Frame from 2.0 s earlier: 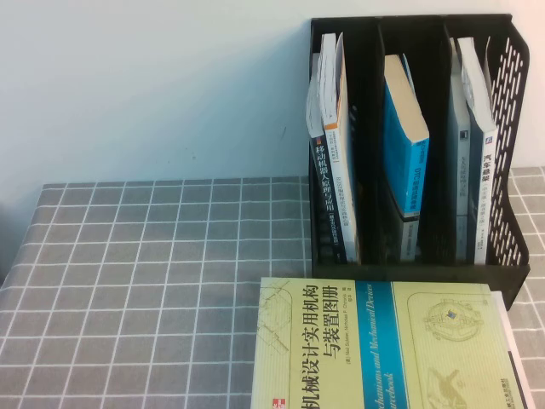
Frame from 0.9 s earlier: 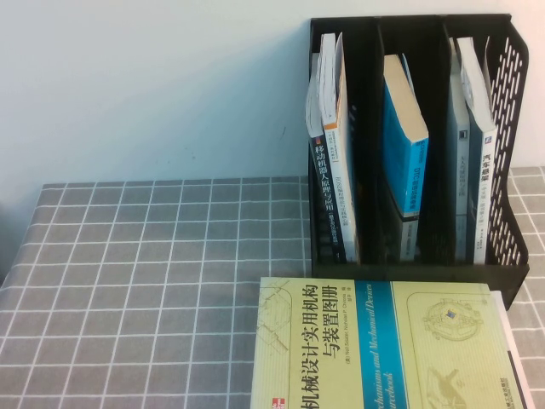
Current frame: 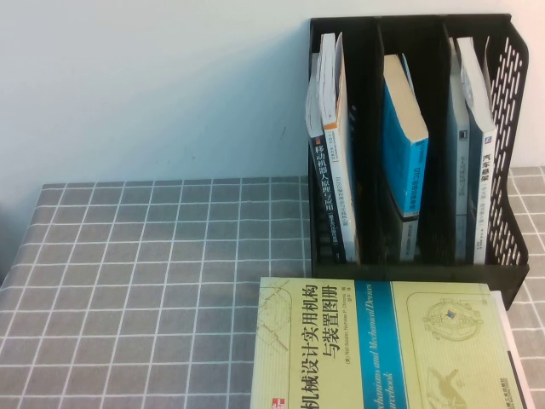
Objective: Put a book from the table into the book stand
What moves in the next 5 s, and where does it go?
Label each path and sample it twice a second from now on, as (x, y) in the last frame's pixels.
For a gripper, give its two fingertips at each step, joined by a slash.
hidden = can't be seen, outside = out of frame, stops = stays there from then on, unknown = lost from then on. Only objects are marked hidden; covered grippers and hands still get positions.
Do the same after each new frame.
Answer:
yellow and blue hardcover book: (381, 363) (381, 363) (381, 363) (381, 363) (381, 363) (378, 363) (371, 362) (336, 362) (330, 362) stops
robot's left gripper: outside outside outside outside outside (174, 295)/(174, 295) (183, 250)/(183, 250) (191, 258)/(195, 250) (216, 333)/(243, 306) (199, 309)/(218, 283) (205, 340)/(221, 307)
robot's right gripper: outside outside outside outside outside outside (526, 359)/(526, 359) (473, 350)/(473, 350) (465, 350)/(465, 350) stops

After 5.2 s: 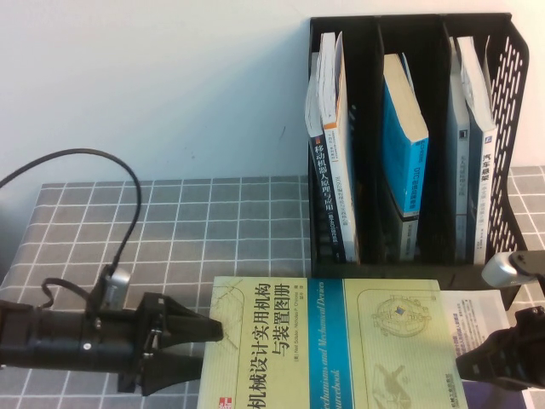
yellow and blue hardcover book: (330, 362) (330, 362) (326, 346) (319, 320) (317, 285) (333, 216) (344, 146) (330, 68) (346, 8) (342, 0) (345, 2)
dark blue book with white spine: (478, 149) (478, 149) (478, 149) (478, 149) (478, 149) (478, 149) (478, 149) (478, 149) (478, 149) (479, 149) (517, 155)
robot's left gripper: (215, 341)/(230, 308) (238, 345)/(252, 322) (243, 336)/(252, 323) (236, 243)/(242, 232) (272, 180)/(283, 171) (309, 81)/(326, 70) outside outside outside outside outside
robot's right gripper: (465, 352)/(465, 352) (465, 352)/(465, 352) (465, 339)/(465, 339) (517, 208)/(517, 208) (543, 182)/(543, 182) outside outside (497, 191)/(498, 191) (498, 34)/(498, 34) (459, 66)/(459, 66) (535, 113)/(535, 113)

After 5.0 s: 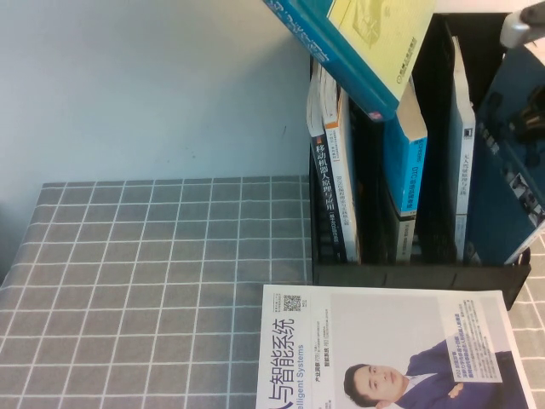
yellow and blue hardcover book: (345, 2) (351, 16) (356, 13) (381, 33) (367, 69) (373, 94) (397, 115) (421, 136) (424, 145) (416, 145) (416, 145)
small blue and grey paperback: (404, 157) (403, 157) (400, 157) (398, 157) (390, 157) (382, 158) (387, 157) (392, 157) stops
dark blue book with white spine: (517, 155) (496, 151) (513, 155) (515, 156) (500, 152) (491, 151) stops
thin grey book: (462, 150) (466, 150) (484, 153) (487, 153) (469, 151) (463, 151) stops
robot's left gripper: outside outside outside outside outside outside outside outside outside (133, 176)/(133, 176) (126, 268)/(126, 268)
robot's right gripper: (535, 113)/(535, 113) (454, 69)/(454, 69) (501, 119)/(501, 119) outside outside outside outside outside outside outside outside

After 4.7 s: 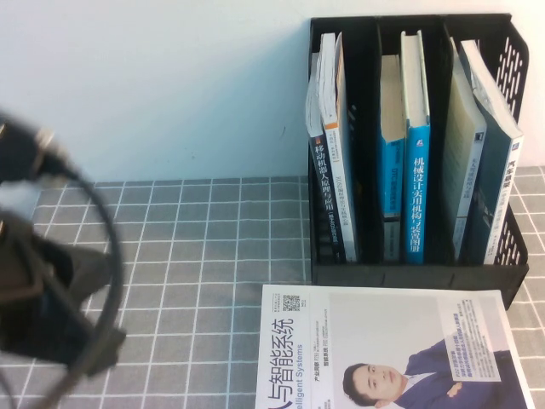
robot's left gripper: (124, 242)/(124, 242) (124, 275)/(124, 275) (122, 281)/(122, 281) outside outside outside outside outside stops

